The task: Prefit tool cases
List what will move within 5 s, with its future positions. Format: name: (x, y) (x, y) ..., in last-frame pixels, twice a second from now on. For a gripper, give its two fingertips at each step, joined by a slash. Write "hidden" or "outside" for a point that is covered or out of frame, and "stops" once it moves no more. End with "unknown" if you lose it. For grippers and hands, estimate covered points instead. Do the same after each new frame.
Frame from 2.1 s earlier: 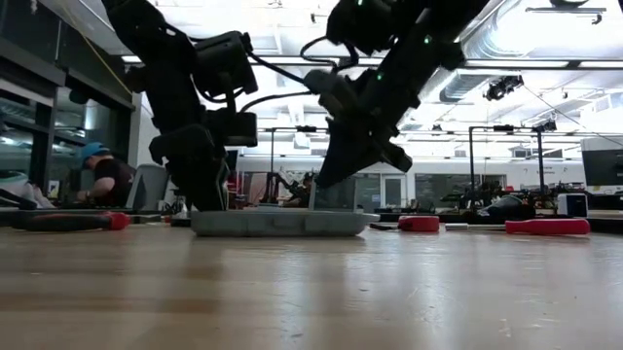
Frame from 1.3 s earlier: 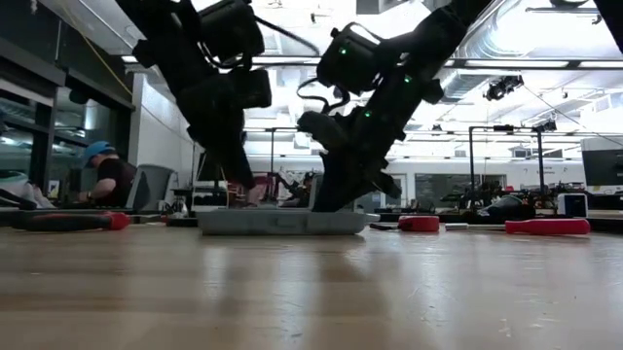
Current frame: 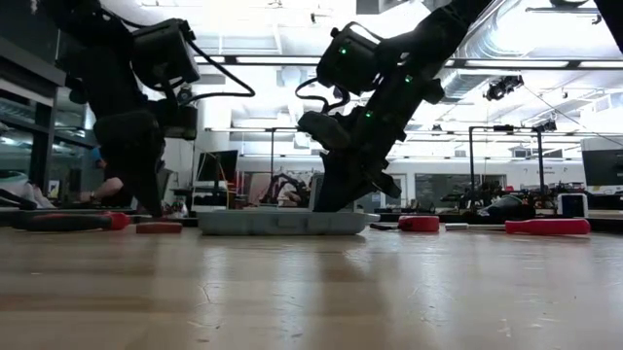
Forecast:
robot's left gripper: (160, 216)/(159, 214) (179, 200)/(180, 195) (270, 186)/(269, 183) (289, 214)/(287, 215) (288, 224)/(285, 227) (288, 217)/(286, 221) (293, 221)/(288, 223) (284, 243)/(281, 244) (286, 215)/(286, 215) (293, 206)/(293, 206) (296, 213)/(288, 214)
robot's right gripper: (320, 221)/(320, 221) (321, 216)/(321, 216) (335, 212)/(335, 212) (335, 213)/(335, 213) (331, 218)/(331, 218) (344, 245)/(344, 245) (341, 244)/(341, 244) (338, 231)/(338, 231) (357, 217)/(357, 217) (352, 217)/(352, 217) (352, 217)/(352, 217)

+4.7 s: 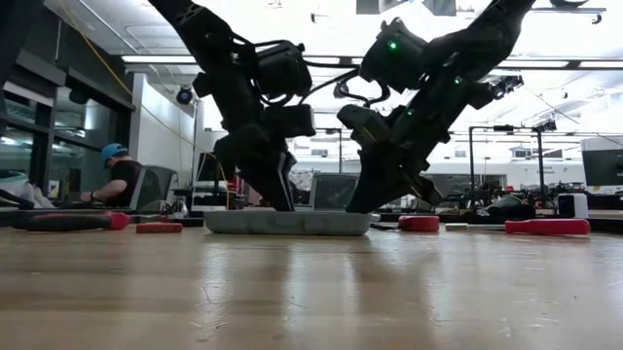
gray plastic tool case: (289, 222) (289, 222) (296, 222) (301, 221) (311, 221) (313, 222) (316, 223) (320, 223) (327, 224) (338, 224) (334, 223)
red tape measure: (419, 224) (419, 224) (419, 224) (419, 224) (419, 224) (422, 224) (423, 224) (423, 224) (426, 224) (431, 224) (431, 224)
robot's left gripper: (292, 214)/(290, 215) (294, 224)/(283, 228) (288, 243)/(280, 247) (296, 231)/(295, 233) (304, 220)/(302, 221) (295, 217)/(288, 222) (258, 212)/(253, 211) (280, 220)/(278, 217) (292, 231)/(292, 228) (298, 228)/(299, 224) (296, 229)/(296, 225)
robot's right gripper: (352, 217)/(352, 217) (351, 217)/(351, 217) (351, 217)/(351, 217) (351, 218)/(351, 218) (353, 232)/(353, 232) (353, 228)/(353, 228) (331, 194)/(331, 194) (326, 191)/(332, 195) (327, 216)/(333, 219) (343, 234)/(348, 234) (333, 225)/(339, 224)

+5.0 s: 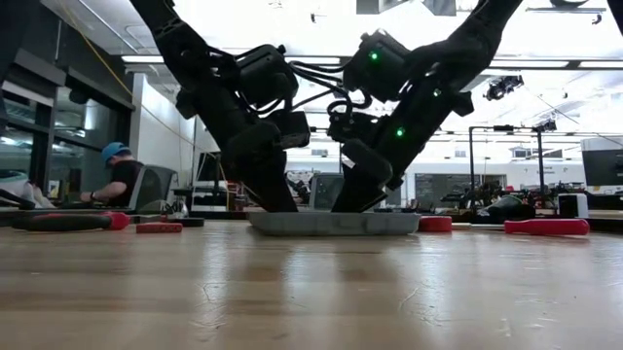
robot's left gripper: (296, 229)/(296, 225) (297, 202)/(298, 195) (330, 175)/(328, 173) (332, 210)/(324, 212) (331, 232)/(325, 235) (323, 241)/(321, 242) (334, 218)/(333, 218) (338, 207)/(338, 207) (358, 158)/(358, 158) (330, 184)/(330, 184) (319, 207)/(326, 197)
robot's right gripper: (333, 225)/(339, 224) (316, 200)/(327, 208) (366, 201)/(376, 207) (374, 215)/(386, 224) stops

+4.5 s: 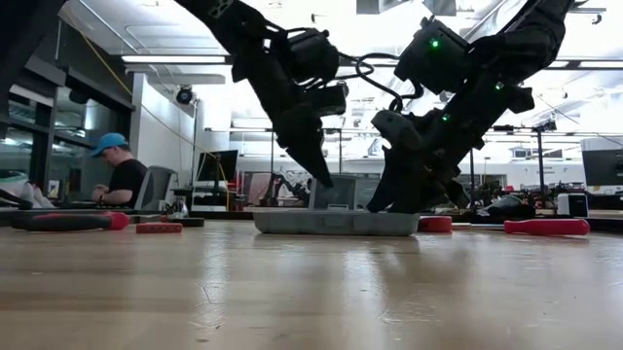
gray plastic tool case: (335, 222) (336, 222) (338, 222) (339, 222) (339, 222) (340, 222) (340, 222) (343, 222) (347, 222) (354, 222) (356, 223)
red tape measure: (431, 224) (433, 224) (434, 224) (435, 224) (435, 224) (435, 224) (435, 224) (436, 224) (446, 225) (459, 225) (490, 227)
robot's left gripper: (330, 184)/(330, 184) (319, 207)/(326, 197) (328, 220)/(339, 205) (351, 211)/(361, 200) (351, 222)/(351, 222) (356, 188)/(356, 188) (345, 201)/(349, 198) (340, 230)/(357, 213) (342, 233)/(362, 225) (348, 249)/(353, 247) (347, 226)/(348, 225)
robot's right gripper: (373, 214)/(385, 224) (371, 213)/(385, 222) (371, 213)/(385, 222) (371, 213)/(385, 222) (373, 214)/(386, 223) (374, 215)/(388, 224) (374, 215)/(388, 223) (374, 215)/(388, 224) (365, 206)/(379, 217) (359, 191)/(374, 204) (399, 156)/(412, 166)

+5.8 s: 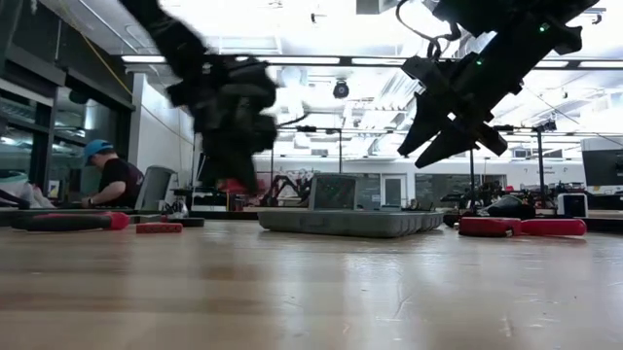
red bit holder: (241, 186) (222, 213) (222, 230) stops
robot's left gripper: (254, 194)/(255, 192) (221, 230)/(225, 221) (223, 236)/(234, 214) (246, 145)/(252, 120) (218, 14)/outside (149, 32)/(150, 6) (124, 43)/(127, 18) stops
robot's right gripper: (402, 155)/(416, 165) (402, 156)/(415, 166) (402, 156)/(415, 165) (381, 131)/(393, 145) outside outside (482, 13)/(478, 37) (479, 20)/(475, 44) (479, 17)/(475, 40) (480, 16)/(475, 39) outside

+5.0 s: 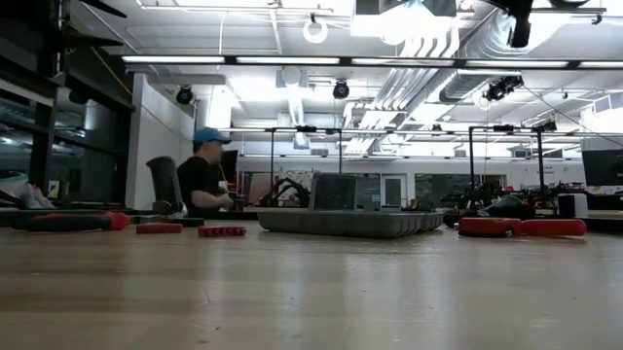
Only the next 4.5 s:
robot's left gripper: (125, 46)/(129, 22) (220, 72)/(223, 46) (259, 144)/(268, 122) (302, 159)/(307, 147) (272, 218)/(272, 217) (261, 214)/(261, 214) (266, 141)/(266, 141) (189, 178)/(190, 176) (157, 216)/(160, 214) (156, 237)/(162, 236)
robot's right gripper: outside (391, 67)/(401, 85) (354, 144)/(367, 158) (354, 175)/(368, 189) (384, 204)/(399, 214) (403, 213)/(417, 223) (401, 142)/(413, 158) (443, 148)/(454, 159) stops

